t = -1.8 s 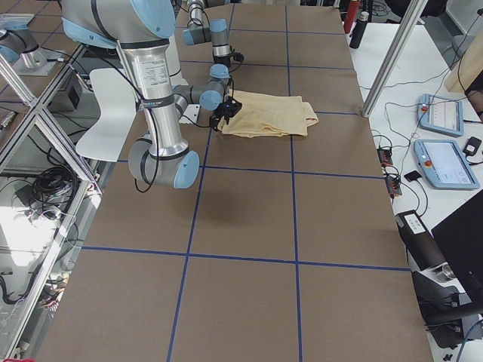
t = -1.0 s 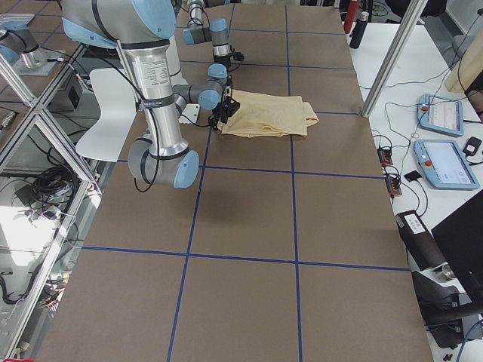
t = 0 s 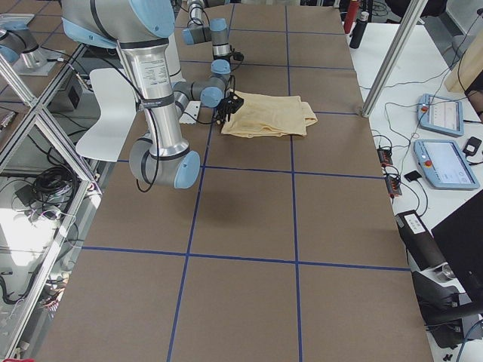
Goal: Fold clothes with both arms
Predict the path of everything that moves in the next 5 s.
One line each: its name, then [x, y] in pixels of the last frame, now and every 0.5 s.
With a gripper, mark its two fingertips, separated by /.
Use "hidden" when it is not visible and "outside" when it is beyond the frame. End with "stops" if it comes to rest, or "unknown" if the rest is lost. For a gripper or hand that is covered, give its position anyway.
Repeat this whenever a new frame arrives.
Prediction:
pale yellow shirt: [266, 115] [262, 115] [258, 115] [262, 115] [269, 114] [276, 114] stops
robot's left gripper: [227, 94]/[227, 94] [222, 92]/[222, 93] [217, 90]/[218, 90] [237, 81]/[237, 82] [272, 80]/[273, 80] [284, 87]/[284, 88] [287, 91]/[288, 91] [289, 84]/[296, 86] [290, 73]/[297, 75] [289, 67]/[295, 70] [288, 58]/[291, 62]
robot's right gripper: [223, 122]/[222, 122] [213, 117]/[212, 117] [211, 115]/[211, 116] [241, 108]/[241, 108] [272, 103]/[271, 104] [292, 114]/[292, 115] [295, 118]/[295, 118] [299, 112]/[295, 117] [291, 99]/[284, 112] [285, 106]/[284, 119] [303, 114]/[306, 127]

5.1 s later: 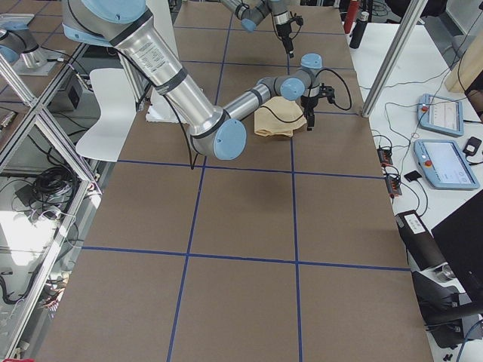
robot's left gripper: [288, 53]/[291, 58] [295, 25]/[295, 31] outside/[292, 5] outside outside outside outside/[273, 2] outside/[271, 1] outside stops
robot's right gripper: [306, 118]/[309, 131] [309, 144]/[315, 159] [294, 168]/[298, 186] [284, 188]/[285, 210] [283, 206]/[284, 230] [274, 223]/[278, 248] [268, 227]/[271, 252] [266, 228]/[268, 254] [265, 231]/[267, 257] [268, 233]/[268, 260] [270, 232]/[268, 259]

